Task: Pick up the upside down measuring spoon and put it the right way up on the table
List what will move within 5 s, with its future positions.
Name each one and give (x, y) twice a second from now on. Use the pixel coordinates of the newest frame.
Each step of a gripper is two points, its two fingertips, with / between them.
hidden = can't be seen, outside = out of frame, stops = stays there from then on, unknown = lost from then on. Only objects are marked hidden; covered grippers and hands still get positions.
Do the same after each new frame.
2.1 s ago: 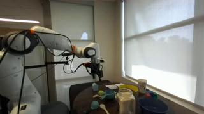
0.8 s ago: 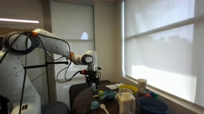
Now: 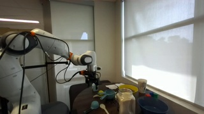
gripper: (97, 89)/(89, 88) (97, 90)/(90, 88) (95, 94)/(86, 91) (95, 95)/(86, 92) (94, 99)/(85, 95) (91, 108)/(82, 101) outside/(80, 106) outside/(80, 108) outside/(82, 111) outside/(82, 111) outside/(83, 112)

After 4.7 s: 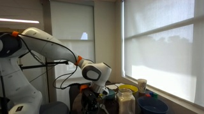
gripper: outside/(83, 111) outside/(83, 112) outside/(84, 112) outside/(84, 112) outside/(84, 113) (90, 112)/(87, 111) (91, 109)/(88, 108) (88, 113)/(85, 112) outside/(80, 113) outside/(80, 113) outside/(79, 110)

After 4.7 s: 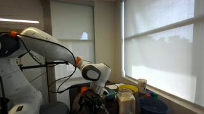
gripper: outside/(80, 113) outside/(80, 112) outside outside outside/(83, 113) (86, 111)/(86, 110) (88, 109)/(87, 109) (87, 110)/(87, 110) (89, 106)/(89, 107) (92, 105)/(91, 105) (92, 105)/(91, 105)

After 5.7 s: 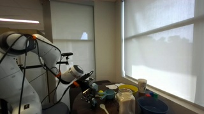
small teal measuring spoon: (93, 103) (90, 103) (91, 102) (92, 100) (93, 98) (94, 97) stops
gripper: (94, 104)/(93, 105) (93, 106)/(92, 106) (94, 104)/(94, 105) (96, 103)/(95, 104) (96, 98)/(96, 99) (98, 94)/(96, 99) (99, 92)/(94, 100) (99, 91)/(93, 100) (98, 87)/(93, 96) (99, 84)/(93, 92) (99, 82)/(93, 89)

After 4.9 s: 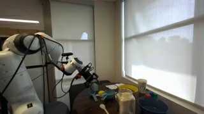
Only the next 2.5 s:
gripper: (99, 82)/(93, 89) (98, 83)/(92, 89) (95, 82)/(89, 86) (95, 82)/(89, 83) (95, 82)/(89, 82) (95, 80)/(90, 80)

